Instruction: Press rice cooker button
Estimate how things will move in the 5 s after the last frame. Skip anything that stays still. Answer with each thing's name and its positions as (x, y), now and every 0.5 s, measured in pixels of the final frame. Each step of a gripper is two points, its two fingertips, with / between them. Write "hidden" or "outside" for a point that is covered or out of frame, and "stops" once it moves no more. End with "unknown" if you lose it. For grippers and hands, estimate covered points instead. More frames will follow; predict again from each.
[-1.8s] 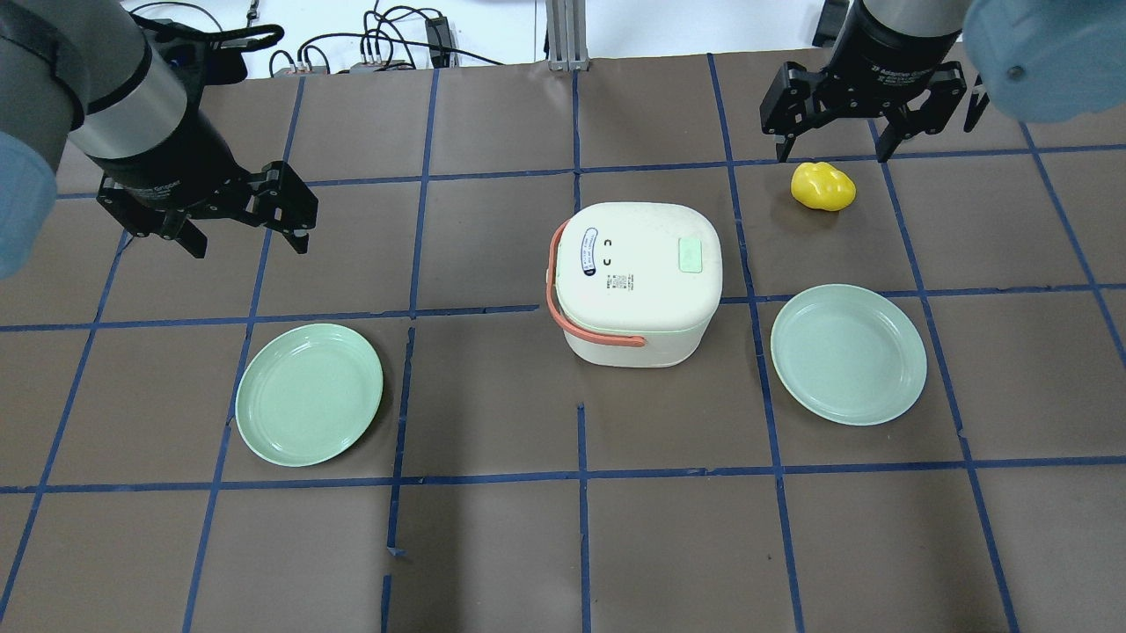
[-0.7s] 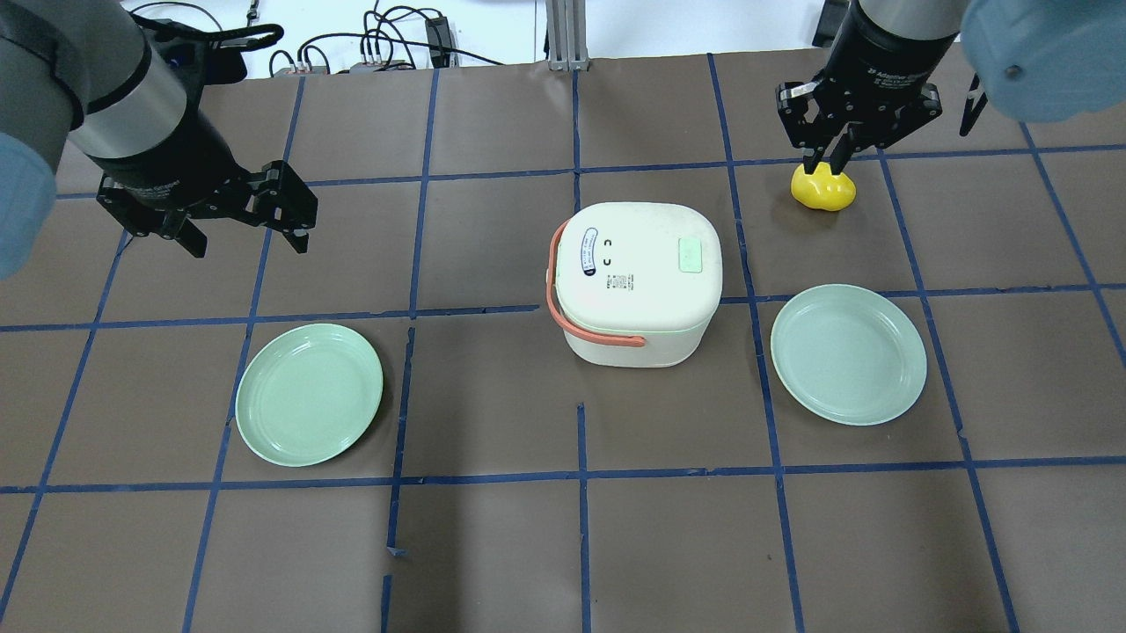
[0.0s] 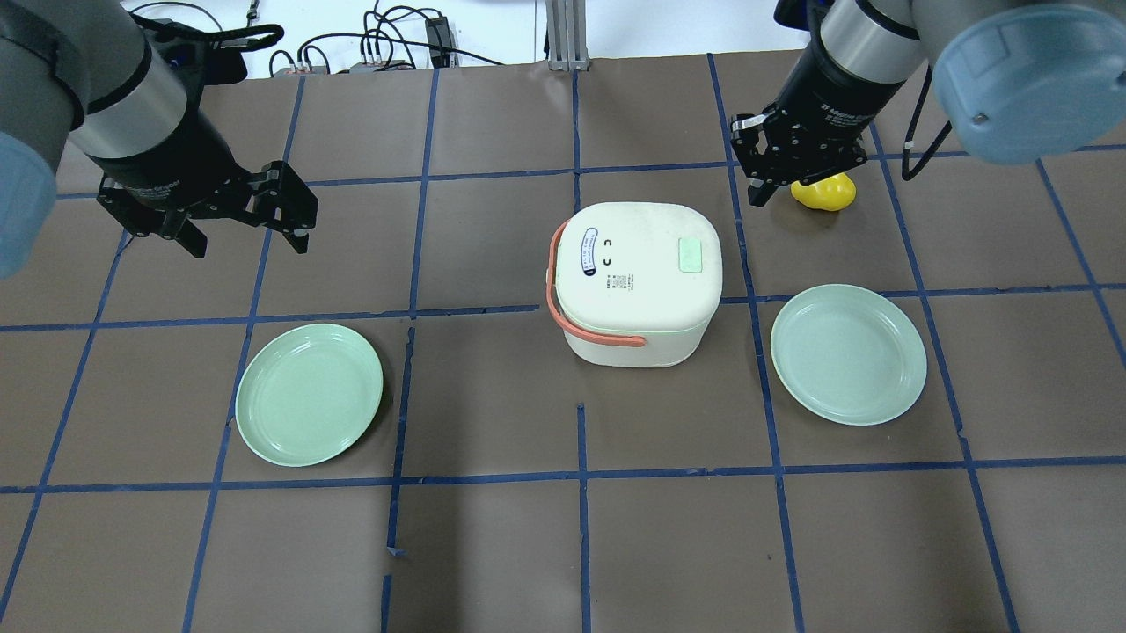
robot's right gripper: (756, 198)/(757, 198) (727, 210)/(728, 210) (699, 209)/(699, 209) (683, 210)/(684, 210) (683, 226)/(683, 226) (684, 232)/(684, 232) (684, 240)/(685, 240) stops

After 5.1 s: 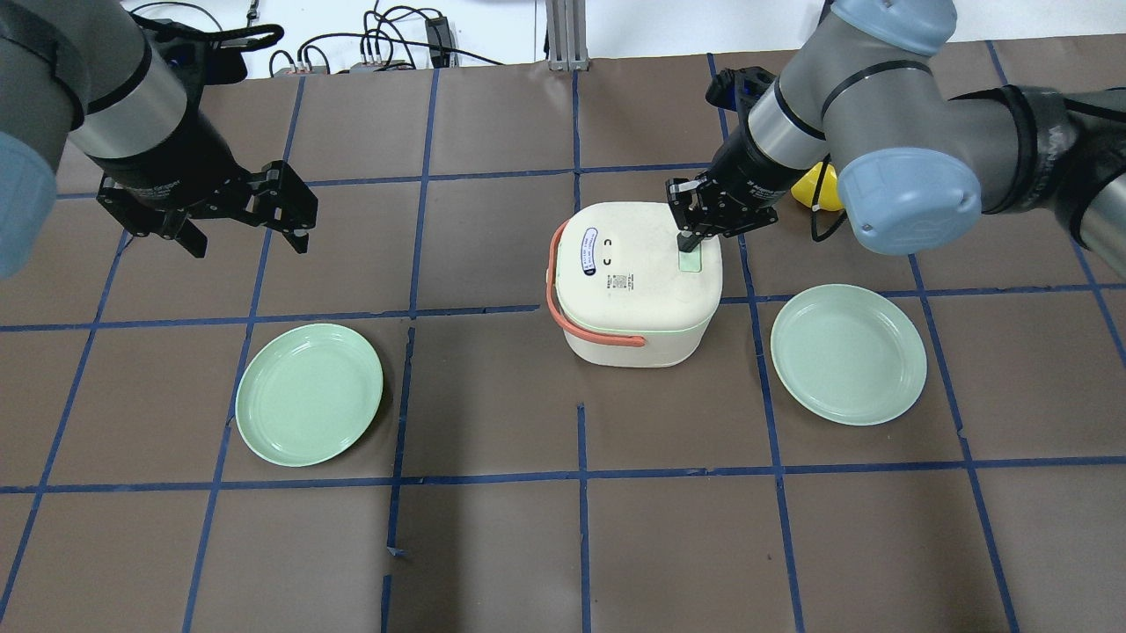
white rice cooker lid: (639, 267) (639, 267) (639, 263) (635, 251) (617, 229) (589, 222) (566, 216) stops
robot's right gripper: (684, 244)/(685, 244) (684, 242)/(684, 242) (687, 237)/(687, 237) (693, 224)/(696, 225) (712, 187)/(772, 192) (742, 150)/(832, 156) (770, 131)/(866, 142) (795, 137)/(892, 143) (765, 121)/(857, 132) (761, 133)/(853, 145) (761, 134)/(853, 146)

